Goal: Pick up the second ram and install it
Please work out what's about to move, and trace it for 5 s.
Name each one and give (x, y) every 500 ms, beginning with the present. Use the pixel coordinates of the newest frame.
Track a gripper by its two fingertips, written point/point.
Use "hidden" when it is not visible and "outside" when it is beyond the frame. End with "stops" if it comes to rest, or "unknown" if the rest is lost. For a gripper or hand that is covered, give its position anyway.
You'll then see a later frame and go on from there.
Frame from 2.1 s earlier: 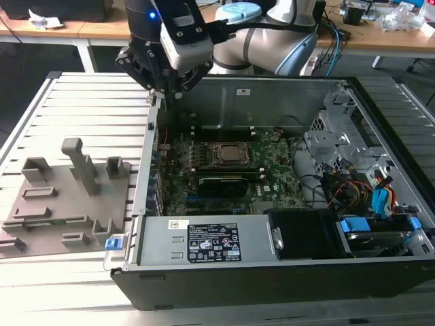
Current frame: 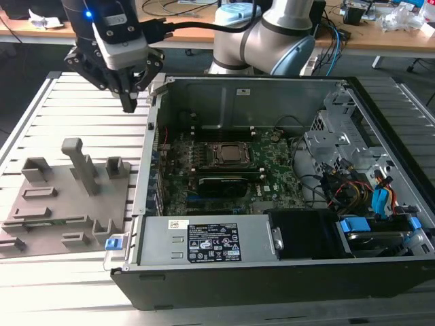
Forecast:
gripper: (111, 134)/(111, 134) (100, 135)/(99, 135) (86, 136)/(86, 136) (74, 137)/(74, 137) (59, 138)/(59, 138) (48, 139)/(47, 139) (39, 139)/(38, 139) (27, 140)/(26, 140) (14, 141)/(14, 141) (4, 142)/(4, 142) outside

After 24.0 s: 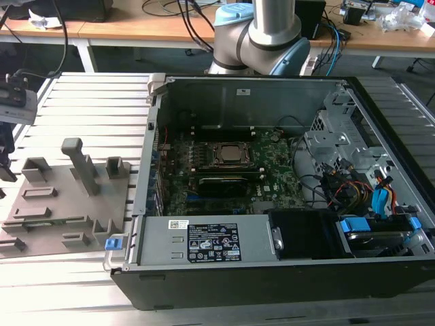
gripper: outside outside (1, 223)/outside (4, 225)/outside (6, 227)/outside (7, 230)/(0, 246) (15, 234)/(9, 250) (22, 237)/(17, 252) (27, 240)/(22, 255) (28, 241)/(23, 256) (30, 242)/(25, 258)

